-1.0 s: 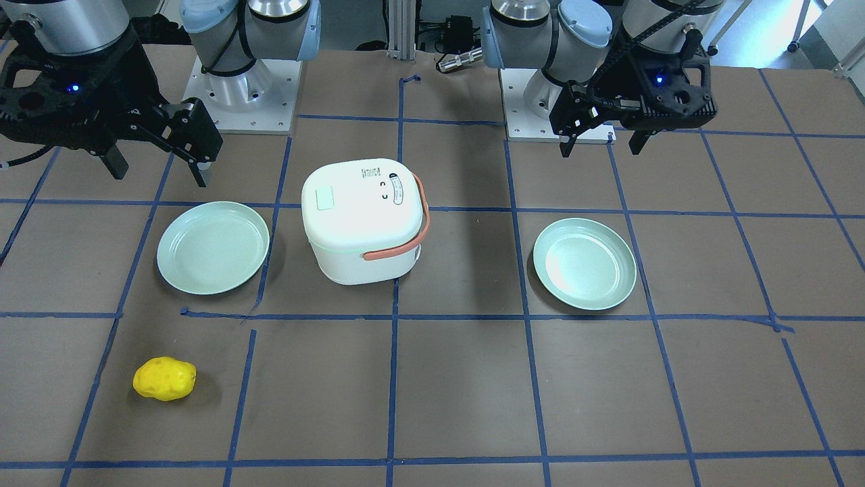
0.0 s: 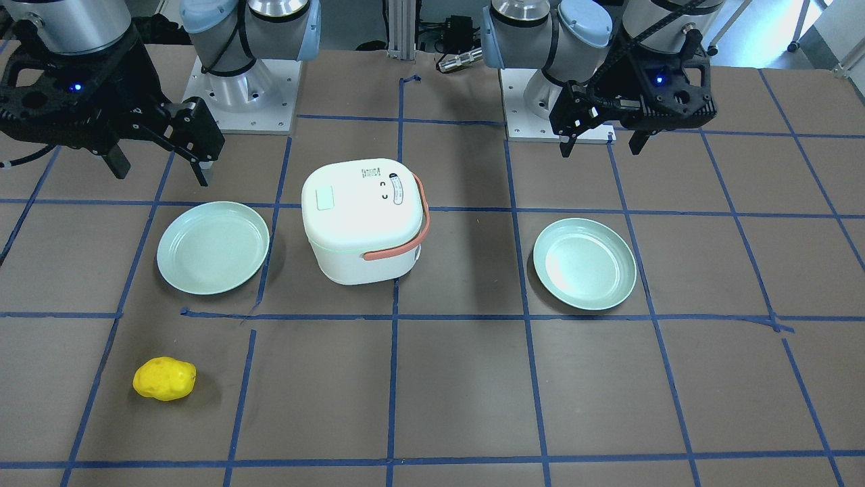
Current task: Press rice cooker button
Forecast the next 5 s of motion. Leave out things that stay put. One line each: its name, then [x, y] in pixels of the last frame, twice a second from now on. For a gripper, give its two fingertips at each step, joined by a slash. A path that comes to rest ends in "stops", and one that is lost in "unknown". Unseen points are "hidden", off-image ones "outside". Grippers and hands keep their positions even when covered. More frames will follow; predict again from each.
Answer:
robot's right gripper: [204, 181]/[128, 173] [205, 181]/[129, 173] [207, 181]/[132, 173] [236, 182]/[205, 180] [292, 182]/[290, 181] [316, 198]/[315, 198] [319, 201]/[317, 201] [322, 200]/[317, 200] [325, 201]/[314, 201] [320, 200]/[319, 200] [323, 200]/[322, 200]

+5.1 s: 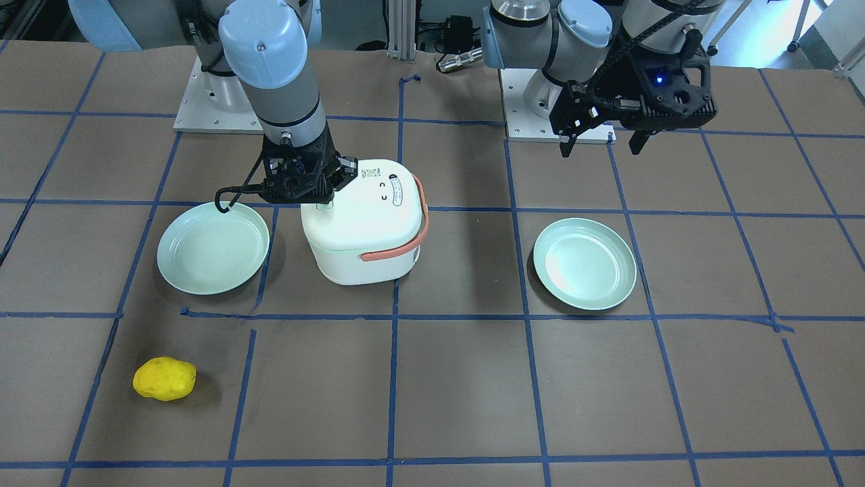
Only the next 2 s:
robot's right gripper: [323, 200]/[322, 200] [323, 192]/[285, 191] [243, 182]/[172, 177] [205, 181]/[131, 176] [195, 181]/[119, 174]

